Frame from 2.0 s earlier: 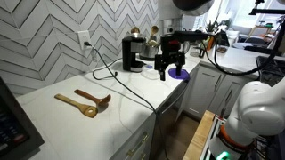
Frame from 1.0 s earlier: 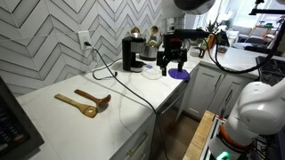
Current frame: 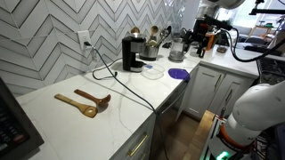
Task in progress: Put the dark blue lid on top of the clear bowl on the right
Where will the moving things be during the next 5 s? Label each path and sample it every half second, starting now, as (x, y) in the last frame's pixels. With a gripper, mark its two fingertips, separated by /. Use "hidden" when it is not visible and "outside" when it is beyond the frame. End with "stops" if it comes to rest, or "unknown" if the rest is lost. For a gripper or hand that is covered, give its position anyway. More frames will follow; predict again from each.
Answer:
gripper: (198, 54)/(186, 52) (197, 54)/(186, 52) (202, 58)/(191, 55) (203, 67)/(194, 64) (203, 72)/(195, 69) (202, 76)/(194, 71) (199, 76)/(192, 70) (198, 80)/(191, 74) (192, 81)/(187, 74) (188, 79)/(185, 74) (187, 76)/(186, 75)

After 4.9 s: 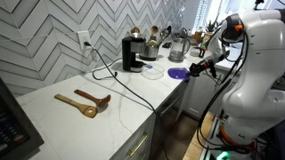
dark blue lid: (178, 73) (177, 69) (176, 65) (173, 61) (168, 64) (163, 66) (160, 66) (158, 66) (156, 67) stops
gripper: (187, 77)/(186, 76) (185, 73)/(185, 72) (185, 69)/(184, 68) (182, 64)/(182, 63) (179, 63)/(178, 62) (173, 66)/(172, 65) (170, 67)/(169, 66) (167, 66)/(167, 65) (164, 66)/(164, 65) stops

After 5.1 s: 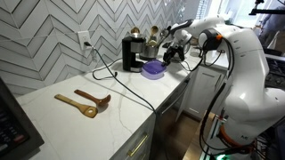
gripper: (163, 68)/(163, 67) (163, 68)/(163, 67) (164, 69)/(162, 64) (164, 68)/(161, 62) (163, 67)/(160, 61) (165, 67)/(161, 61) (167, 66)/(162, 60) (169, 66)/(164, 60) (170, 64)/(164, 59) (171, 60)/(166, 57) (176, 57)/(170, 57)

